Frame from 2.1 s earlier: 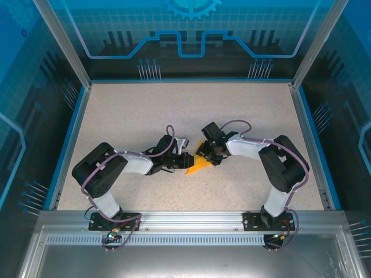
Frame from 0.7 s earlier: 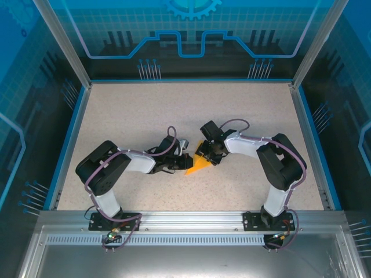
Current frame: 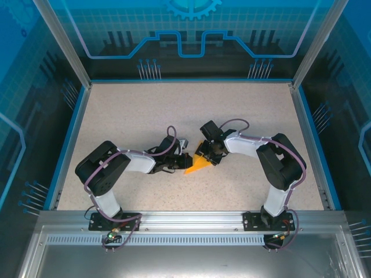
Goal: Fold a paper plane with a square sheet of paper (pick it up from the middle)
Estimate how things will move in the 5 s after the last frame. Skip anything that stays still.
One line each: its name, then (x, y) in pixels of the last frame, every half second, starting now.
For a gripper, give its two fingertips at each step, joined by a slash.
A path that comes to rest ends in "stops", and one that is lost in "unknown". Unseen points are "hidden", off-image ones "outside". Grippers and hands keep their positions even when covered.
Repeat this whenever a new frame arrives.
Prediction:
robot's right gripper: (201, 158)/(210, 163) (200, 157)/(210, 163) (206, 149)/(216, 155) (204, 157)/(205, 158) (198, 159)/(199, 159) (197, 160)/(198, 160) (199, 159)/(200, 159) (203, 153)/(204, 153) (197, 157)/(197, 157) (207, 150)/(207, 150) (222, 134)/(223, 135)

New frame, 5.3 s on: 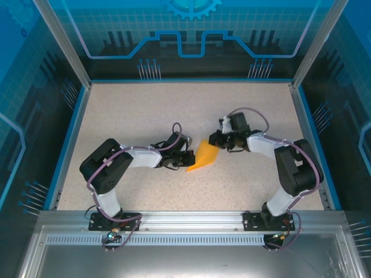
robot's left gripper: (193, 162)/(193, 162) (192, 162)/(192, 162) (191, 163)/(191, 163) (190, 164)/(193, 163) (194, 163)/(196, 162) (192, 166)/(194, 166) (191, 167)/(193, 166) (189, 169)/(191, 168) (188, 170)/(190, 169) (187, 171)/(189, 170) (185, 172)/(188, 171)
robot's right gripper: (209, 142)/(210, 142) (201, 158)/(202, 158) (199, 153)/(199, 153) stops

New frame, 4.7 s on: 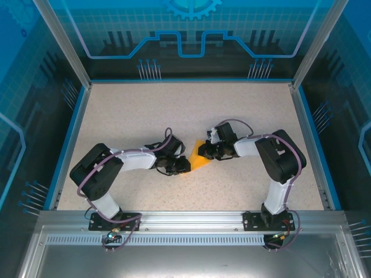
robot's left gripper: (186, 172)/(189, 171) (185, 172)/(188, 171) (185, 173)/(188, 172) (182, 174)/(184, 174) (187, 169)/(187, 169) (187, 169)/(187, 169) (187, 169)/(187, 169) (187, 169)/(187, 169) (186, 169)/(186, 169) (186, 170)/(186, 170) (179, 156)/(188, 154)
robot's right gripper: (198, 155)/(198, 155) (198, 155)/(198, 155) (198, 155)/(198, 155) (197, 155)/(198, 155) (197, 155)/(198, 155) (195, 156)/(195, 156) (190, 164)/(190, 164) (194, 160)/(195, 160) (207, 145)/(208, 145) (217, 132)/(221, 134) (202, 156)/(209, 160)

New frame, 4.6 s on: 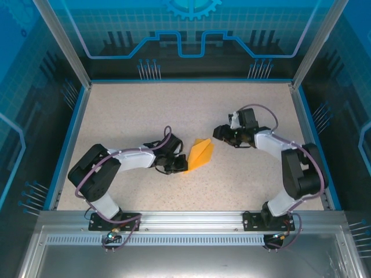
orange folded paper: (199, 153) (198, 153) (197, 153) (197, 148) (198, 133) (195, 132) (194, 134) (192, 134) (187, 139) (183, 144) (180, 146)
robot's left gripper: (185, 169)/(186, 169) (174, 155)/(186, 152) (161, 154)/(179, 149) (161, 158)/(177, 150) (179, 151)/(188, 141) (187, 146)/(192, 137) (189, 142)/(191, 139) (187, 140)/(187, 140) (166, 141)/(167, 141) (171, 150)/(178, 151) (158, 137)/(174, 132)
robot's right gripper: (214, 135)/(220, 139) (201, 156)/(207, 159) (195, 152)/(200, 155) (192, 150)/(193, 150) (196, 129)/(196, 130) (193, 129)/(193, 130) (192, 133)/(192, 134) (198, 132)/(203, 137) (214, 142)/(227, 147) (220, 150)/(234, 155) (199, 161)/(211, 163)

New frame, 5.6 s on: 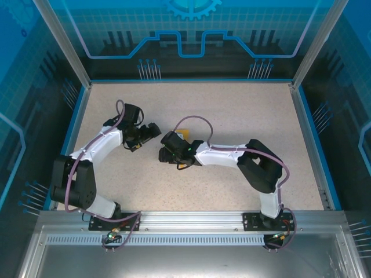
orange folded paper: (180, 145) (180, 146) (189, 150) (193, 151) (194, 151) stops
robot's left gripper: (141, 145)/(157, 135) (142, 145)/(158, 135) (145, 148)/(160, 138) (156, 155)/(170, 145) (166, 156)/(179, 146) (172, 161)/(185, 151) (183, 160)/(190, 154) (187, 158)/(191, 154) (191, 155)/(193, 153) stops
robot's right gripper: (163, 156)/(173, 157) (169, 160)/(179, 160) (191, 167)/(200, 165) (191, 160)/(200, 161) (192, 153)/(200, 155) (195, 153)/(203, 156) (197, 152)/(203, 156) (199, 152)/(204, 156) (198, 152)/(204, 156) (200, 149)/(211, 151) (197, 157)/(212, 144)

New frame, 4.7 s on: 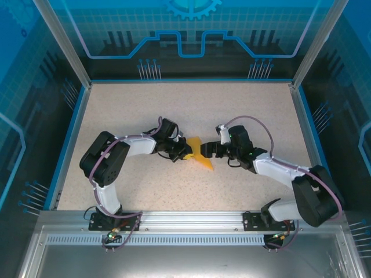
robot's left gripper: (193, 156)/(193, 156) (193, 153)/(193, 153) (193, 154)/(193, 154) (193, 154)/(193, 154) (192, 154)/(192, 154) (192, 154)/(192, 154) (186, 155)/(192, 149) (170, 154)/(178, 144) (174, 157)/(178, 150) (181, 157)/(185, 152) (185, 156)/(190, 152)
robot's right gripper: (201, 148)/(214, 145) (198, 160)/(210, 146) (196, 163)/(204, 151) (195, 160)/(201, 152) (195, 158)/(199, 152) (194, 157)/(197, 153) (195, 156)/(196, 154) (195, 158)/(197, 156) stops

